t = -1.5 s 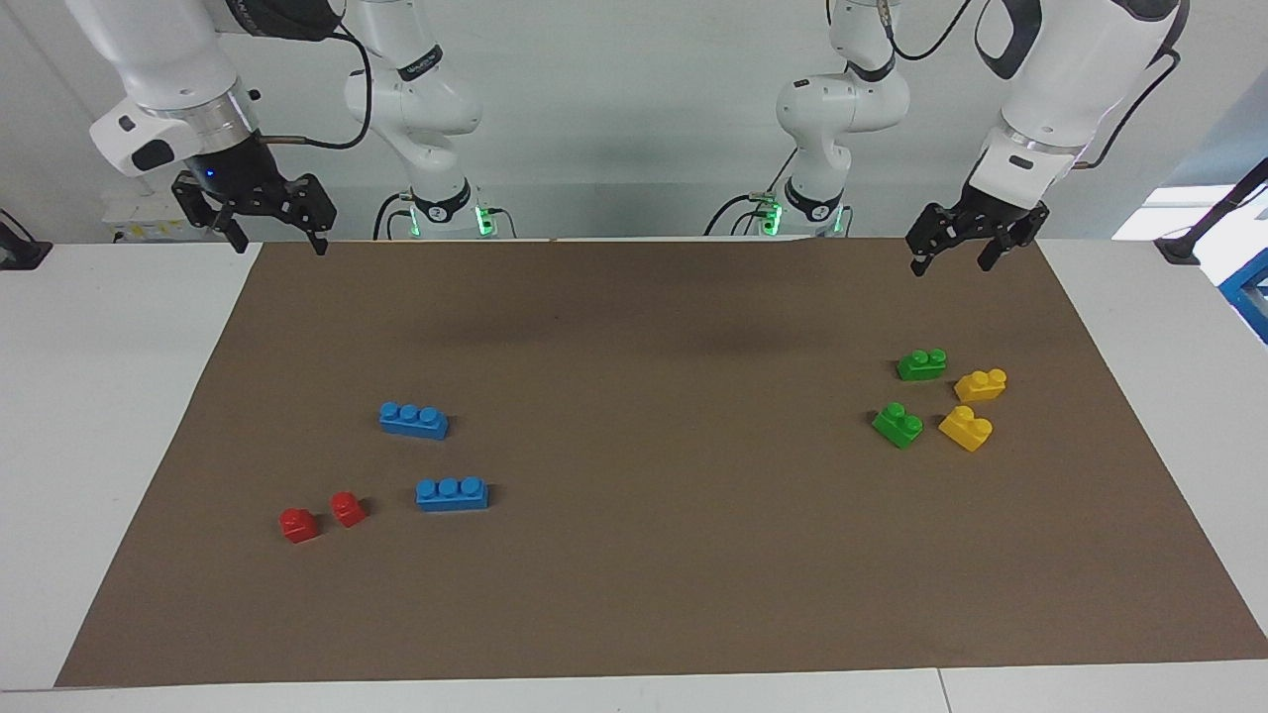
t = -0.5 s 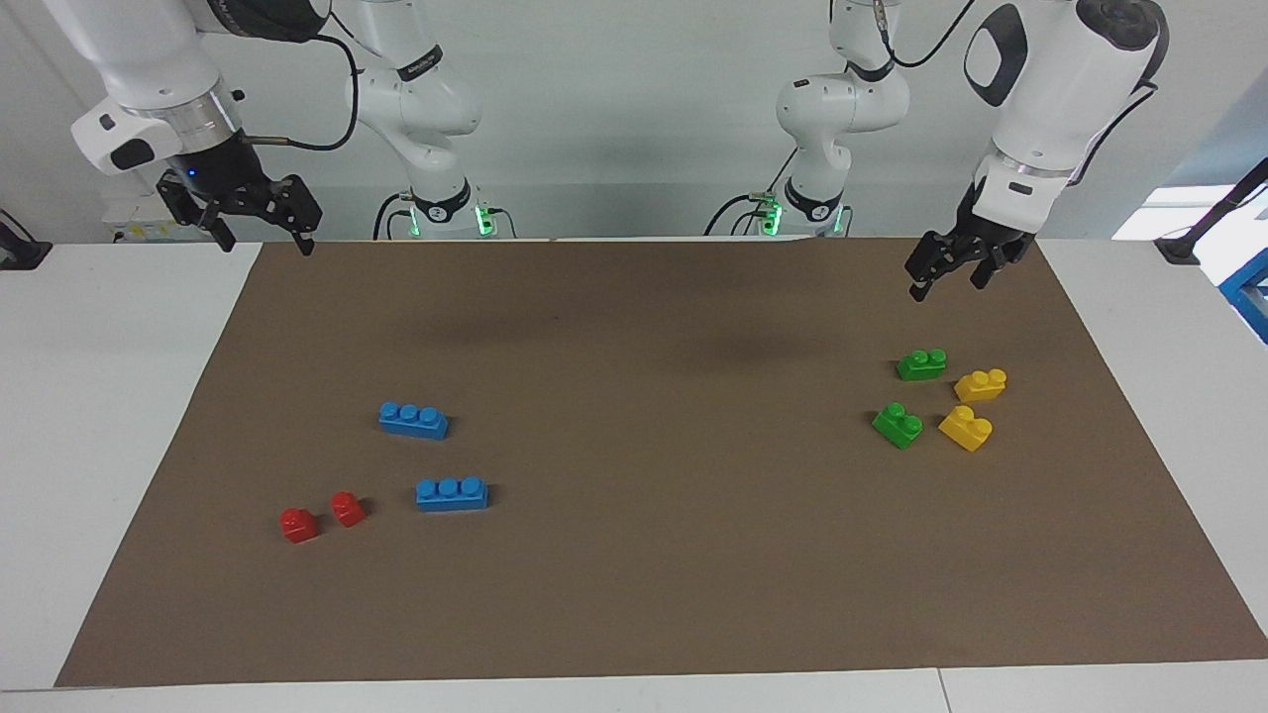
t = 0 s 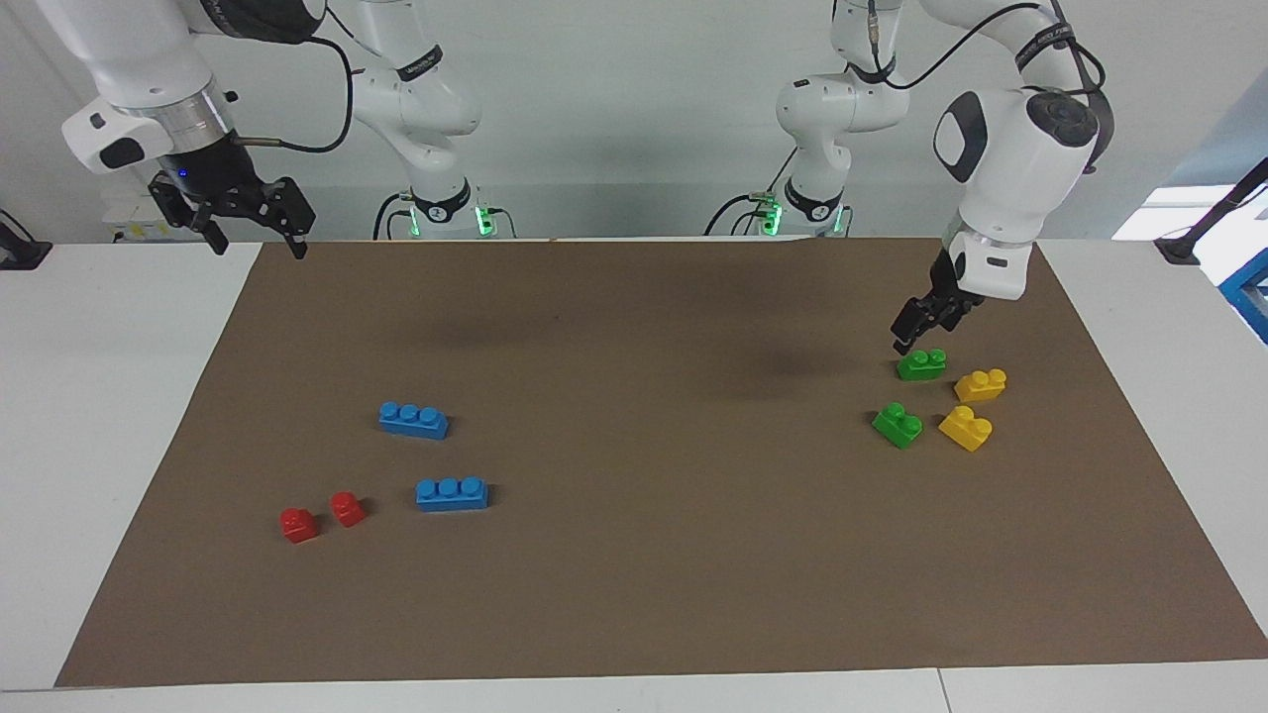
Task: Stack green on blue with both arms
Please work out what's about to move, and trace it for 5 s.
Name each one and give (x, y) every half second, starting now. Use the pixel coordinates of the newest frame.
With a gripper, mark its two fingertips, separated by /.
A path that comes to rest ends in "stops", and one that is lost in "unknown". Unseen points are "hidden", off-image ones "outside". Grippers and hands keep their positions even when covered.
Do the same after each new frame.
green brick: (897, 424) (897, 424) (897, 424) (897, 424) (897, 424) (897, 424) (900, 420) (887, 398) (856, 368) (841, 348) (837, 341)
robot's left gripper: (905, 349)/(947, 327) (896, 409)/(928, 381) (898, 438)/(920, 404) (902, 449)/(921, 414) (903, 450)/(920, 417) (904, 445)/(912, 430) (906, 445)/(913, 432) (898, 420)/(905, 406) (868, 389)/(871, 371) (852, 370)/(853, 352) (854, 362)/(854, 344)
robot's right gripper: (226, 248)/(300, 252) (232, 296)/(291, 313) (314, 347)/(316, 398) (361, 393)/(346, 451) (405, 401)/(405, 456) (411, 416)/(409, 471) (425, 437)/(425, 491) (436, 449)/(437, 504) (443, 463)/(442, 517) (446, 469)/(444, 523) (442, 473)/(439, 524)

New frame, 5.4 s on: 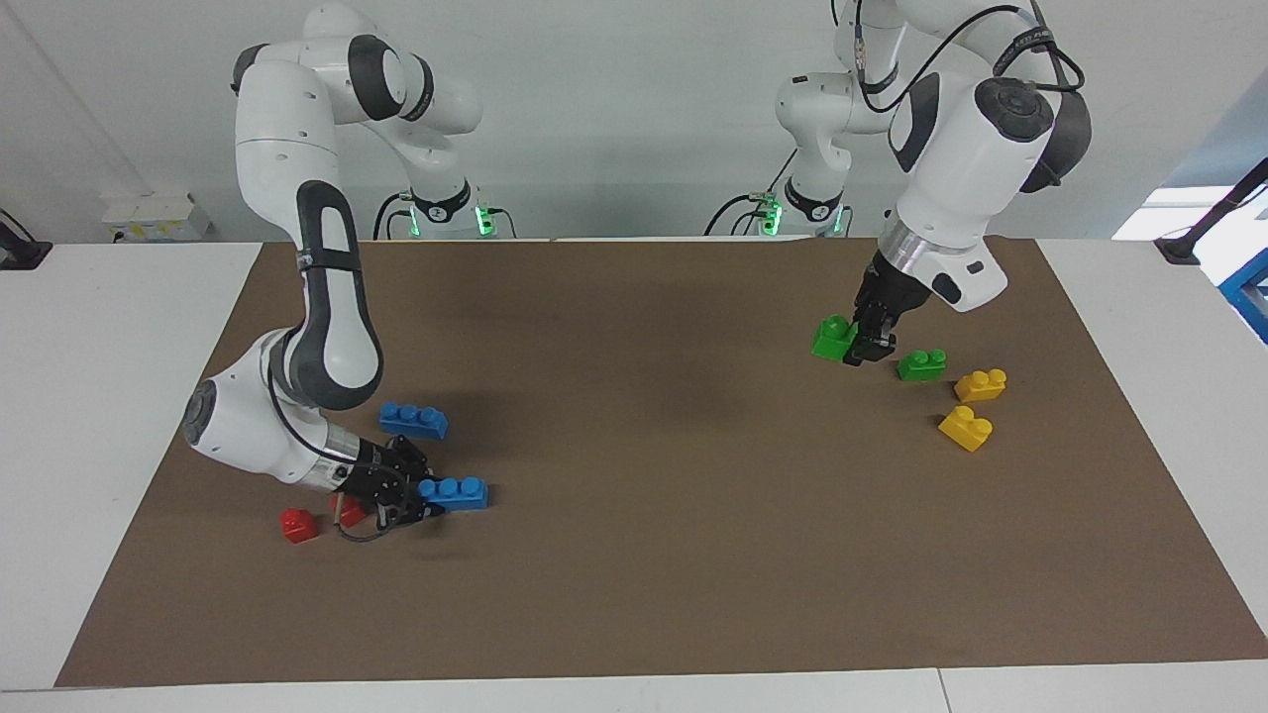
green brick: (836, 341) (836, 343) (826, 339) (809, 339) (776, 361) (739, 390) (713, 407) (698, 416) (694, 417) stops
long blue brick: (452, 495) (481, 486) (624, 462) (709, 426) (688, 432) (687, 430) (682, 432) stops
robot's left gripper: (854, 362)/(853, 344) (856, 361)/(851, 342) (844, 357)/(840, 338) (828, 356)/(823, 338) (795, 378)/(788, 360) (755, 404)/(748, 387) (730, 421)/(723, 404) (716, 430)/(710, 413) (712, 434)/(708, 417) stops
robot's right gripper: (442, 488)/(441, 514) (466, 485)/(465, 506) (613, 457)/(612, 479) (693, 427)/(695, 446) (674, 430)/(675, 448) (674, 427)/(675, 445) (666, 429)/(666, 447) stops

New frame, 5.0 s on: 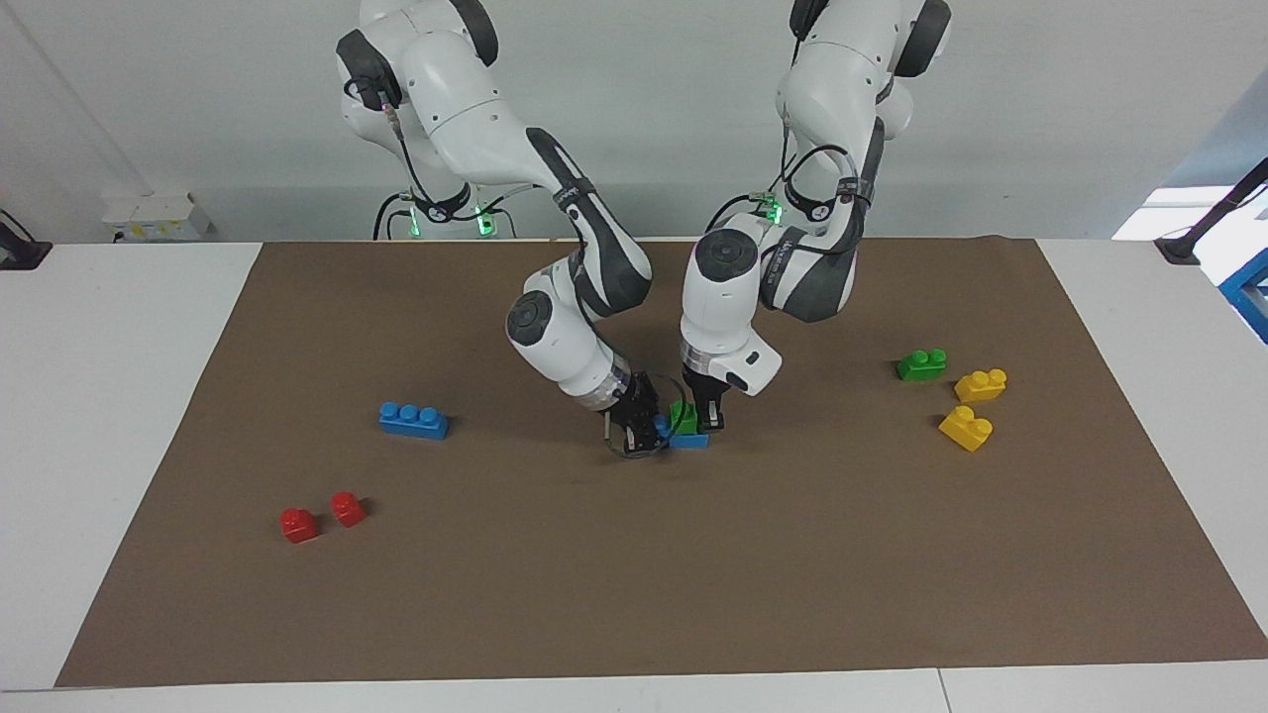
robot's left gripper: (705, 433)/(701, 416) (703, 437)/(700, 420) (703, 440)/(698, 416) (708, 438)/(700, 393) (751, 405)/(738, 359) (857, 378)/(849, 331) (934, 357)/(956, 320) (941, 336)/(988, 316) (931, 319)/(987, 308) (930, 309)/(987, 298) (935, 294)/(993, 283)
robot's right gripper: (665, 429)/(664, 447) (664, 429)/(664, 447) (664, 429)/(664, 447) (661, 428)/(660, 451) (650, 417)/(647, 465) (611, 435)/(602, 485) (540, 437)/(531, 490) (432, 395)/(444, 441) (330, 333)/(370, 358) (305, 269)/(367, 275) (359, 259)/(426, 258)

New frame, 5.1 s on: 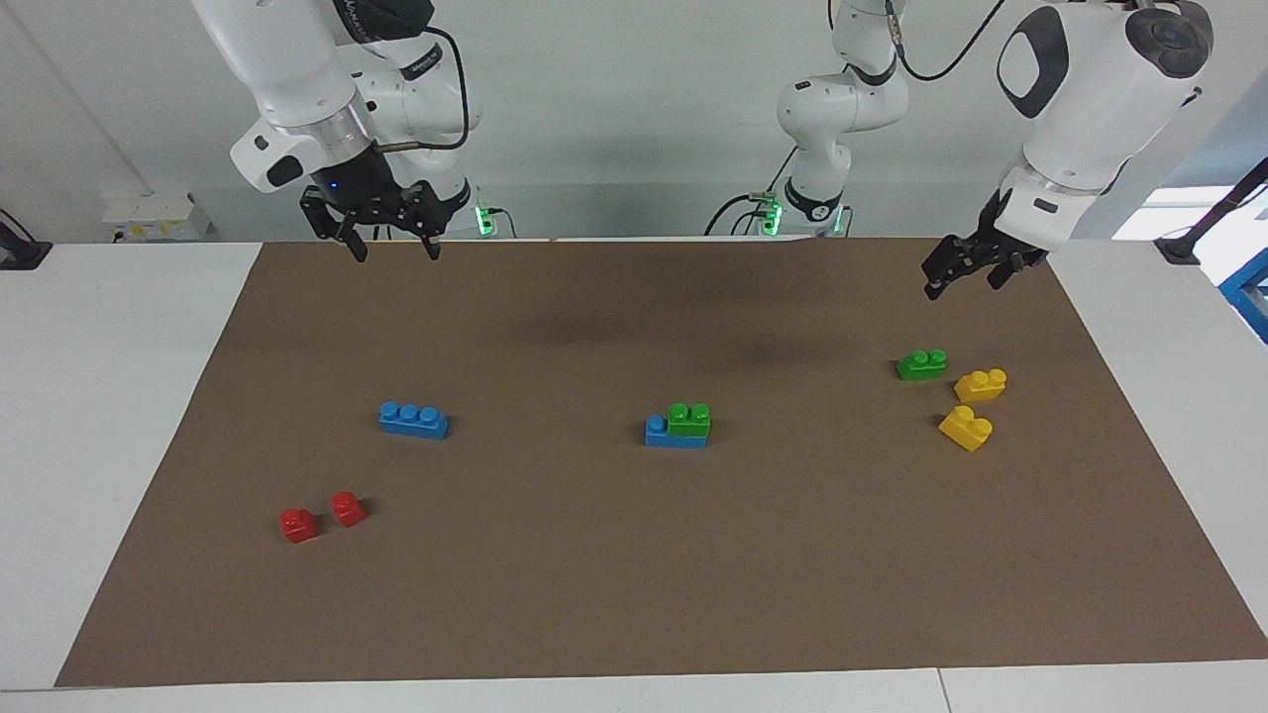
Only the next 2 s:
robot's right gripper: (365, 257)/(433, 255) (343, 257)/(411, 259) (302, 264)/(371, 271) (285, 265)/(353, 274) (286, 265)/(353, 273)

